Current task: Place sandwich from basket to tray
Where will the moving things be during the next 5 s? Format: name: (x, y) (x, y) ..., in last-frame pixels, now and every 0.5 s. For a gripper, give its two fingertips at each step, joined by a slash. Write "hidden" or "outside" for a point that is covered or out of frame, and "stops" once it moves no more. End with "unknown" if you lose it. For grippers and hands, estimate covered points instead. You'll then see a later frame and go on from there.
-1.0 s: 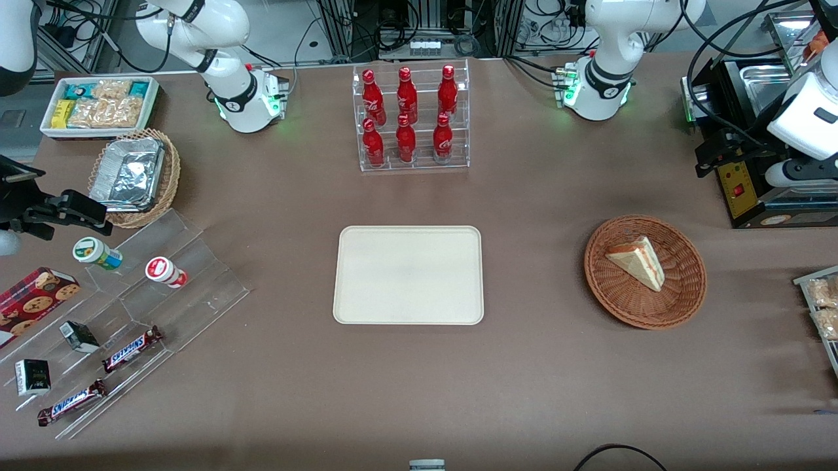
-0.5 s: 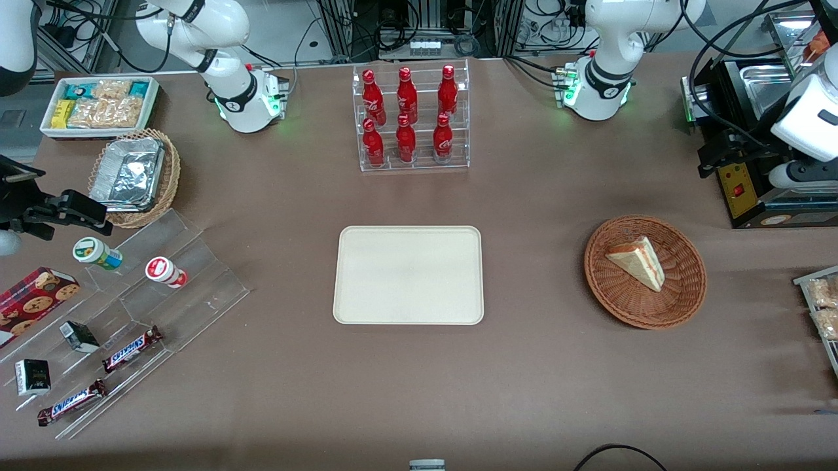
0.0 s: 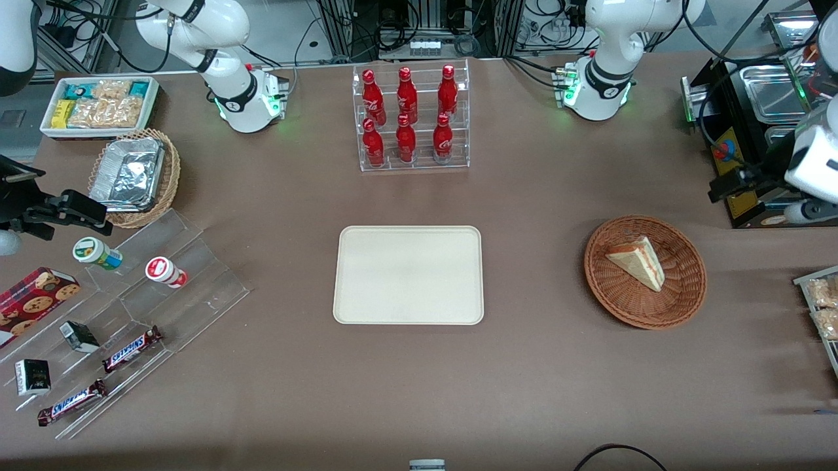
triangular sandwich: (638, 262) (638, 262) (638, 262) (638, 262) (638, 262) (637, 262) (606, 272) (575, 281) (528, 281) (475, 277) (450, 278)
gripper: (714, 199)/(763, 188) (708, 239)/(743, 219) (667, 262)/(687, 234) (652, 271)/(665, 241) (643, 273)/(656, 243) (630, 262)/(638, 245) (626, 263)/(635, 252) (576, 270)/(588, 262) (505, 270)/(519, 266) (446, 254)/(460, 254) (449, 263)/(462, 262)

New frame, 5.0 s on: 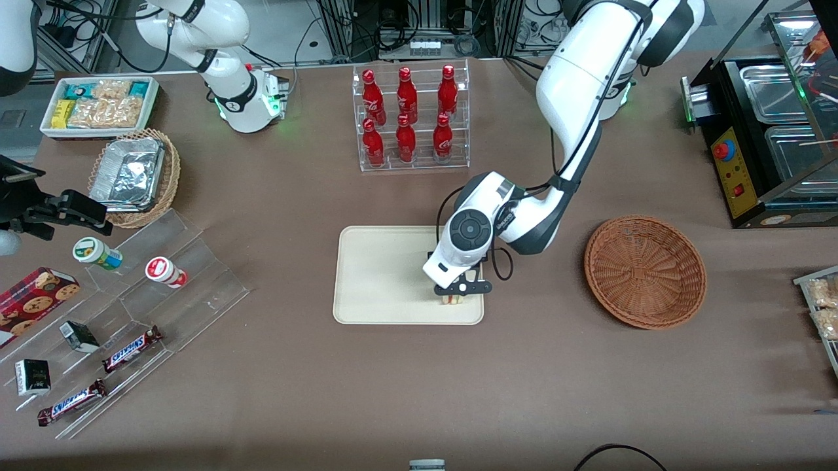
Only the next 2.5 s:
gripper: (448, 264)/(462, 263) (444, 268)/(463, 267) (454, 278)/(491, 272) (557, 276)/(599, 259) (667, 239)/(714, 226) (689, 195)/(742, 187)

